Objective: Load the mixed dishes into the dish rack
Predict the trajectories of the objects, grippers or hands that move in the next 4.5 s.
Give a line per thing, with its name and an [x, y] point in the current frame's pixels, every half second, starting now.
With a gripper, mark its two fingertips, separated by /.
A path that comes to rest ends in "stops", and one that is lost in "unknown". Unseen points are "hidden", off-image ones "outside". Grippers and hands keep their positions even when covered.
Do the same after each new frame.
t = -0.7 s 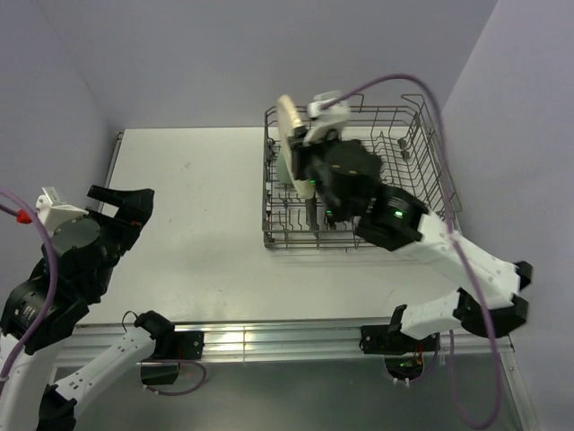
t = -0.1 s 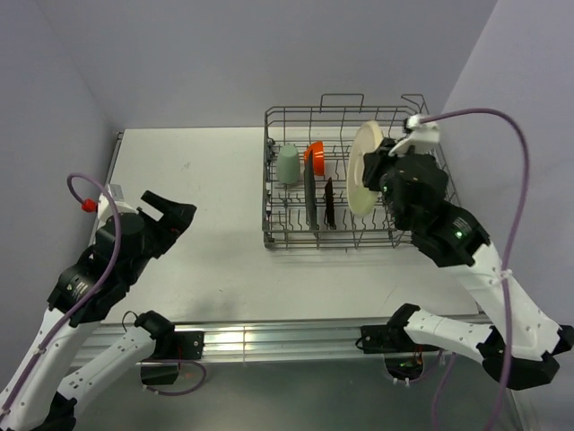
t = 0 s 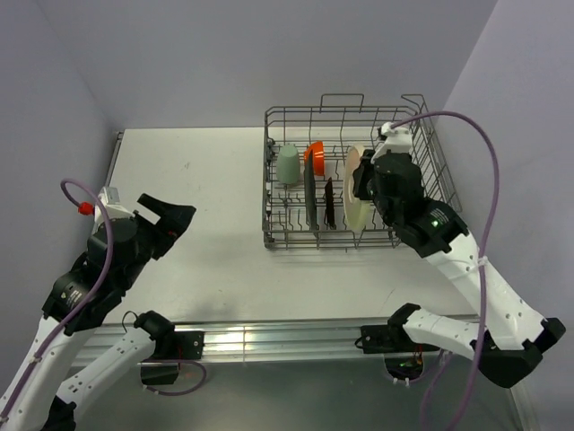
cream plate: [358, 189] [356, 191] [354, 193] [350, 195] stops
robot's left gripper: [174, 228]/[193, 206] [189, 241]/[208, 223] [191, 242]/[210, 226] [209, 253]/[230, 237] [230, 254]/[246, 240] [242, 259]/[252, 250] [248, 260]/[237, 260] [226, 274]/[196, 296] [223, 279]/[193, 304] [228, 258]/[204, 271]
robot's right gripper: [357, 170]/[362, 171] [359, 174]/[364, 174] [353, 183]/[357, 183] [345, 183]/[375, 184] [345, 222]/[369, 220] [335, 262]/[350, 254] [324, 267]/[335, 262] [330, 258]/[331, 247] [336, 239]/[341, 239] [343, 235]/[352, 244]

